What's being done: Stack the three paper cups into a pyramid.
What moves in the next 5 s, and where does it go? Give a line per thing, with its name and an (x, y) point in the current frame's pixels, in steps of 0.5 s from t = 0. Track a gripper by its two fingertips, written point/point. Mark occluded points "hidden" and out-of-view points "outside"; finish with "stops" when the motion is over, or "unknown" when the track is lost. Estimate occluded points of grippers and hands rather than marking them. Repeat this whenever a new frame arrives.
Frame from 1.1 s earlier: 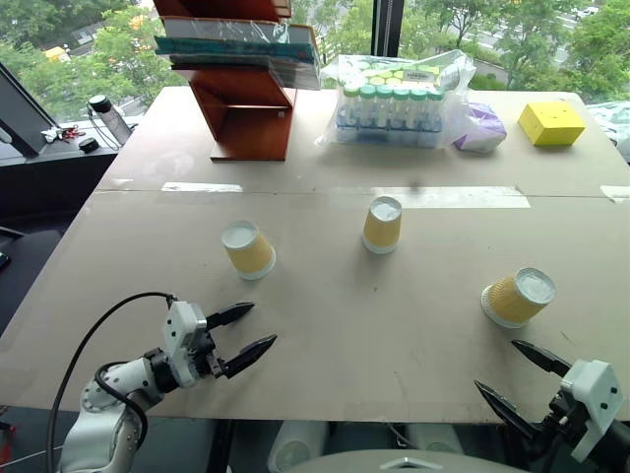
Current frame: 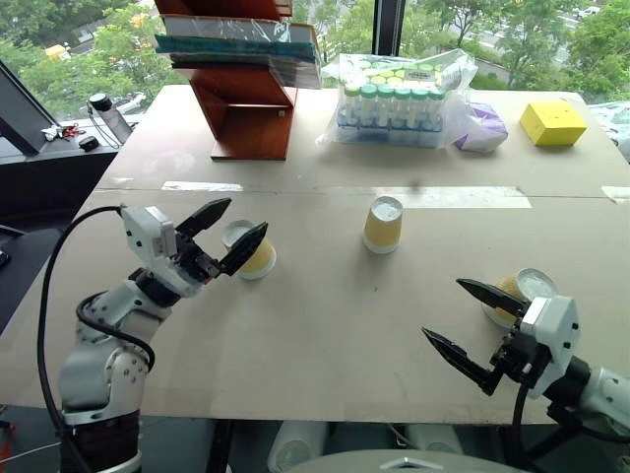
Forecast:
yellow paper cup: (249, 250) (249, 250) (249, 250) (259, 254) (292, 267) (320, 271) (336, 275) (336, 278) (335, 281) (332, 281) (329, 282)
left gripper: (231, 198)/(268, 222) (225, 205)/(263, 222) (225, 224)/(261, 239) (243, 237)/(273, 250) (279, 250)/(305, 268) (312, 252)/(331, 277) (328, 255)/(341, 286) (307, 265)/(314, 303) (285, 274)/(287, 320) (287, 277)/(285, 329) (290, 279)/(288, 332)
right gripper: (421, 327)/(456, 280) (420, 326)/(454, 280) (418, 329)/(453, 282) (419, 333)/(454, 287) (424, 341)/(460, 295) (430, 353)/(468, 307) (439, 356)/(479, 312) (463, 318)/(512, 287) (487, 281)/(544, 261) (493, 282)/(539, 267) (498, 282)/(532, 271)

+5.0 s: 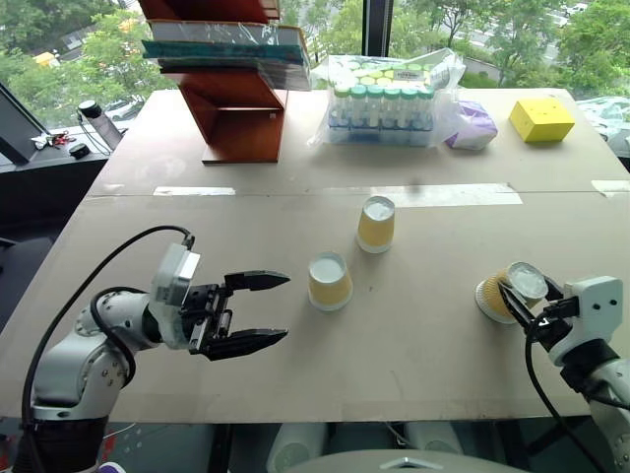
yellow paper cup: (510, 293) (409, 275) (394, 285) (386, 287) (377, 289) (371, 291) (371, 291) (369, 293) stops
yellow paper cup: (376, 225) (376, 225) (374, 225) (374, 225) (374, 225) (374, 225) (374, 225) (369, 225) (360, 229) (351, 232) (338, 257)
left gripper: (290, 279)/(288, 332) (268, 286)/(271, 334) (263, 289)/(269, 334) (264, 290)/(270, 337) (265, 291)/(271, 338) (262, 289)/(269, 333) (243, 274)/(253, 313) (226, 268)/(236, 306) (228, 270)/(237, 307) stops
right gripper: (498, 282)/(532, 271) (397, 274)/(421, 248) (381, 285)/(404, 257) (374, 288)/(395, 258) (365, 292)/(384, 260) (359, 286)/(378, 248) (361, 243)/(384, 198) (360, 223)/(385, 191) (351, 232)/(371, 192) (342, 241)/(357, 192) (327, 271)/(335, 221)

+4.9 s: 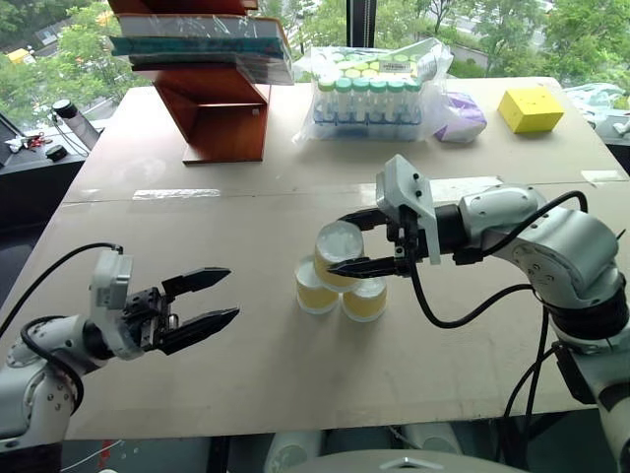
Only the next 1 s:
left gripper: (231, 271)/(240, 309) (229, 270)/(236, 310) (219, 244)/(224, 286)
right gripper: (327, 270)/(336, 221) (327, 273)/(334, 224) (338, 266)/(342, 205)

